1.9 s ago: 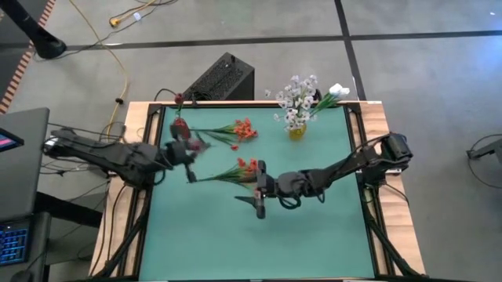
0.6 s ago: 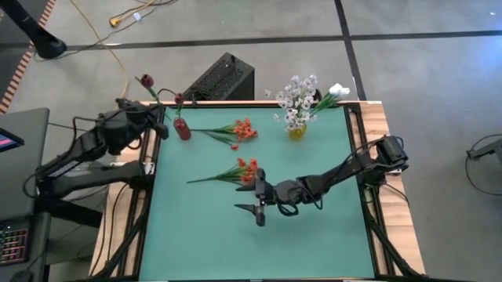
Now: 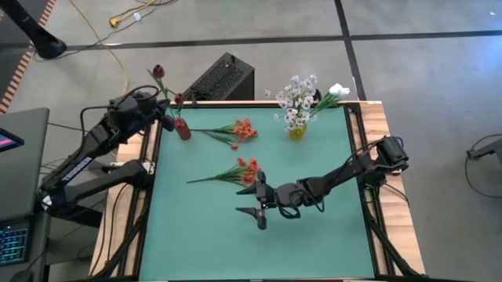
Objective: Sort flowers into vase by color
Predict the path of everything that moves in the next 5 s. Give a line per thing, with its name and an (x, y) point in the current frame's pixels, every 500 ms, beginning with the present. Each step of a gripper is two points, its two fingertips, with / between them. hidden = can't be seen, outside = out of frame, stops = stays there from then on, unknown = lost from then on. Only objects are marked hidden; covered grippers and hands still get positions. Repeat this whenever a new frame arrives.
dark red tulip: (166, 90) (166, 91) (166, 90) (171, 92) (173, 93) (174, 99) stops
robot's left gripper: (170, 101)/(170, 101) (170, 102)/(170, 102) (171, 105)/(171, 105) (175, 109)/(175, 109) (175, 111)/(175, 111) (176, 115)/(176, 115) (171, 120)/(176, 123) (162, 131)/(168, 138) (175, 161)/(178, 168) (196, 172)/(196, 182) (217, 172)/(217, 182)

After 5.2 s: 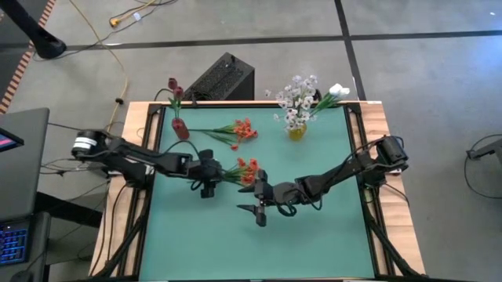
orange-red flower bunch: (233, 173) (234, 174) (235, 169) (218, 142) (169, 108) (147, 92) (149, 86) stops
robot's left gripper: (220, 171)/(221, 181) (223, 174)/(223, 182) (225, 178)/(225, 179) (216, 151)/(216, 151) (175, 113)/(175, 113) (157, 103)/(157, 103) (161, 94)/(161, 94) stops

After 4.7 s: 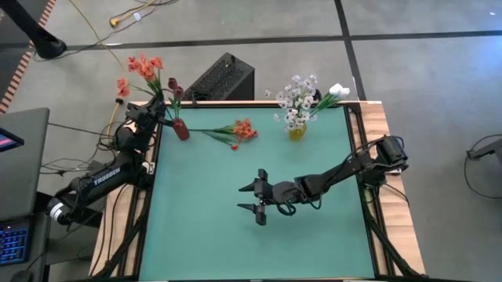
orange-red flower bunch: (148, 83) (151, 83) (147, 82) (127, 89) (164, 106) (189, 129) (204, 146) (207, 152) (209, 160) (209, 163) (210, 159)
robot's left gripper: (161, 93)/(161, 93) (162, 93)/(162, 93) (161, 93)/(161, 93) (145, 98)/(145, 98) (178, 124)/(178, 124) (204, 152)/(204, 152) (215, 161)/(215, 161) (216, 165)/(216, 165) (219, 169)/(217, 175) (215, 163)/(210, 176) (218, 165)/(213, 178)
robot's right gripper: (237, 205)/(239, 191) (237, 205)/(239, 191) (237, 205)/(239, 190) (230, 194)/(232, 178) (213, 166)/(217, 150) (207, 170)/(210, 154) (206, 174)/(209, 160) (209, 173)/(210, 172) (211, 176)/(211, 175) (212, 178)/(212, 176) (212, 172)/(212, 170)

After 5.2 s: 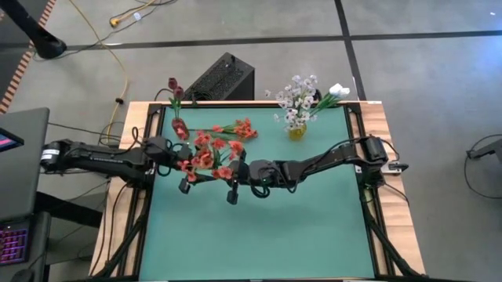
orange-red flower bunch: (211, 157) (210, 155) (208, 152) (196, 135) (173, 115) (156, 109) (153, 106) (149, 103) (155, 101) (160, 98) (165, 96)
robot's left gripper: (221, 165)/(216, 178) (221, 169)/(219, 175) (221, 170)/(221, 170) (217, 148)/(217, 148) (187, 120)/(187, 120) (176, 117)/(176, 117) (169, 112)/(169, 112) (167, 109)/(167, 109) (168, 107)/(168, 107) (169, 108)/(169, 108) (175, 110)/(175, 110)
robot's right gripper: (212, 172)/(213, 171) (214, 174)/(214, 172) (214, 175)/(215, 171) (229, 187)/(232, 173) (238, 191)/(243, 178) (240, 196)/(244, 182) stops

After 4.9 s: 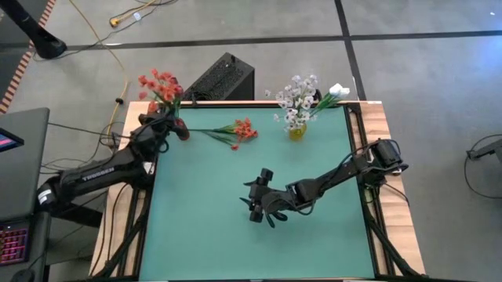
orange-red flower bunch: (164, 96) (170, 96) (169, 105) (166, 109) stops
robot's left gripper: (174, 109)/(174, 109) (178, 113)/(178, 113) (174, 117)/(181, 119) (169, 118)/(179, 122) (166, 119)/(176, 124) (175, 126)/(184, 132) (179, 131)/(187, 137) (183, 146)/(189, 154) (187, 161)/(191, 170) stops
robot's right gripper: (240, 198)/(244, 185) (240, 200)/(244, 186) (240, 200)/(244, 186) (239, 200)/(243, 187) (238, 203)/(241, 189) (236, 199)/(240, 185) (236, 195)/(239, 182) (233, 184)/(237, 172) (232, 144)/(237, 133) (222, 138)/(225, 127) (228, 137)/(230, 129)

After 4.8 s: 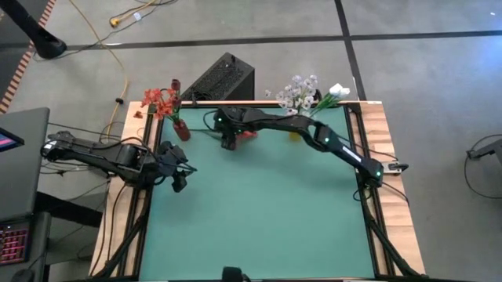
orange-red flower bunch: (231, 132) (234, 116) (237, 100) (234, 142) (218, 176) (218, 176) (217, 176) (217, 175) (217, 173) (206, 157) (176, 122)
robot's left gripper: (188, 161)/(192, 172) (188, 161)/(192, 172) (188, 160)/(192, 171) (191, 162)/(194, 173) (197, 180)/(197, 191) (201, 196)/(198, 207) (203, 195)/(201, 206) (203, 195)/(203, 199) (204, 194)/(204, 194) (206, 176)/(206, 176) (184, 130)/(184, 130)
robot's right gripper: (225, 136)/(228, 126) (225, 129)/(225, 129) (234, 106)/(233, 106) (232, 145)/(232, 145) (217, 183)/(216, 183) (215, 184)/(215, 184) (213, 184)/(213, 184) (214, 181)/(213, 181) (214, 183)/(212, 181) (220, 181)/(215, 171) (255, 170)/(256, 156)

